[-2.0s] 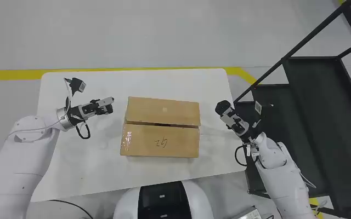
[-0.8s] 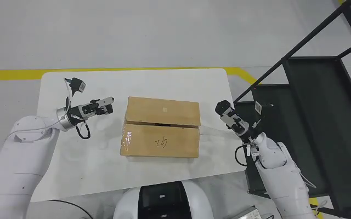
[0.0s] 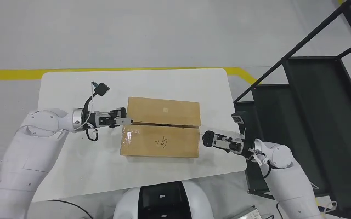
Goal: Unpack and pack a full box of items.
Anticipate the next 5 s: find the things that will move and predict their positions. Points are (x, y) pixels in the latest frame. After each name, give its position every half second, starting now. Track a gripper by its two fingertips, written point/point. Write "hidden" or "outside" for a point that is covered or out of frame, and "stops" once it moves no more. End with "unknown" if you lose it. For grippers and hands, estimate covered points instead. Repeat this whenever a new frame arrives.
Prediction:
robot's left gripper: (130, 115)/(131, 122) (123, 113)/(126, 116) (126, 114)/(127, 117) (124, 114)/(126, 116) (124, 116)/(123, 118) (128, 119)/(124, 120) (136, 108)/(127, 106) (141, 89)/(133, 86) (143, 78)/(149, 71) (139, 83)/(154, 80) (134, 89)/(147, 87)
robot's right gripper: (217, 143)/(203, 137) (212, 145)/(202, 142) (206, 137)/(203, 136) (199, 140)/(196, 138) (202, 152)/(189, 149) (189, 183)/(186, 174) (189, 183)/(186, 174) (187, 187)/(187, 176) (185, 193)/(186, 180) (176, 195)/(180, 178) (173, 177)/(184, 162)

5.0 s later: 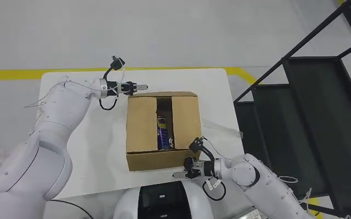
robot's left gripper: (134, 89)/(147, 87) (122, 80)/(131, 77) (119, 89)/(119, 85) (113, 98)/(108, 96) (111, 95)/(109, 93) (107, 90)/(101, 90) (100, 88)/(83, 92) (109, 107)/(107, 100) (118, 111)/(120, 103) (118, 93)/(118, 97) (161, 105)/(173, 114)
robot's right gripper: (173, 177)/(184, 162) (176, 185)/(182, 168) (168, 149)/(176, 145) (153, 136)/(169, 136) (147, 137)/(165, 137) (124, 150)/(140, 142) (99, 165)/(117, 148) (94, 163)/(114, 143) (140, 149)/(151, 133) (160, 144)/(168, 130) (180, 140)/(185, 131)

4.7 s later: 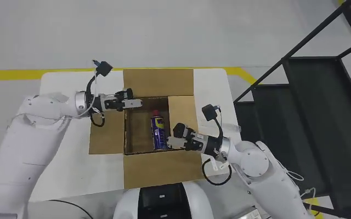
robot's left gripper: (136, 96)/(141, 104) (164, 105)/(178, 111) (172, 106)/(186, 105) (188, 99)/(193, 99) (192, 99)/(196, 101) (157, 83)/(158, 90) (108, 78)/(101, 82) (84, 85)/(75, 84) (85, 93)/(82, 89) (100, 104)/(97, 100) (109, 101)/(110, 99)
robot's right gripper: (168, 141)/(174, 130) (183, 142)/(187, 132) (181, 149)/(185, 138) (167, 165)/(175, 147) (186, 138)/(202, 137) (196, 132)/(212, 141) (186, 127)/(204, 131) (156, 132)/(185, 126) (148, 128)/(179, 122) stops

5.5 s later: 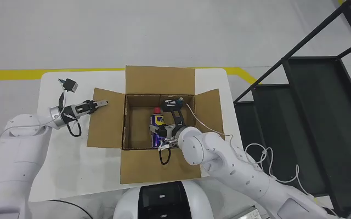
cardboard box: (159, 123) (152, 124) (148, 124) stops
blue spray can with red cap: (158, 128) (149, 128) stops
round metal flange: (171, 141) (165, 141) (162, 141) (162, 141) (162, 141) hidden hidden hidden hidden hidden hidden
robot's left gripper: (108, 102)/(108, 102) (92, 104)/(92, 104) (86, 100)/(85, 99) (51, 85)/(34, 81) (46, 82)/(31, 77) stops
robot's right gripper: (148, 128)/(179, 122) (148, 128)/(179, 122) (148, 128)/(179, 122) (148, 128)/(178, 122) (137, 125)/(168, 117) (136, 121)/(167, 115) (132, 127)/(162, 119) (130, 127)/(153, 121) (124, 128)/(155, 120) (124, 128)/(155, 120) (129, 129)/(158, 122)

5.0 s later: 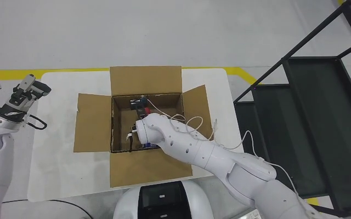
blue spray can with red cap: (148, 129) (148, 129) (148, 129) (147, 128) (143, 128) (147, 120) (159, 115) (170, 109) (206, 102) (248, 95) (253, 96)
robot's right gripper: (129, 129)/(158, 122) (138, 127)/(156, 124) (134, 129)/(160, 124) (136, 128)/(156, 125) (133, 127)/(149, 124) (137, 115)/(154, 114) (149, 110)/(166, 108) (149, 109)/(166, 108) (202, 88)/(214, 91) (246, 88)/(254, 90) (246, 87)/(254, 90)

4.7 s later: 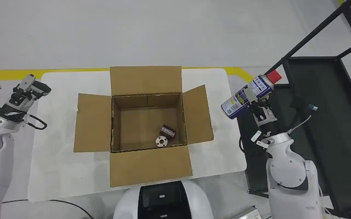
blue spray can with red cap: (250, 95) (254, 96) (245, 101) (242, 103) (235, 104) (229, 100) (228, 97) (227, 98) (227, 99) stops
robot's right gripper: (246, 87)/(254, 90) (250, 89)/(259, 93) (240, 95)/(252, 98) (237, 97)/(251, 99) (227, 100)/(242, 100) (222, 95)/(235, 95) (221, 92)/(235, 93) (219, 95)/(234, 95) (215, 99)/(242, 98) (222, 98)/(252, 96) (206, 102)/(240, 87)

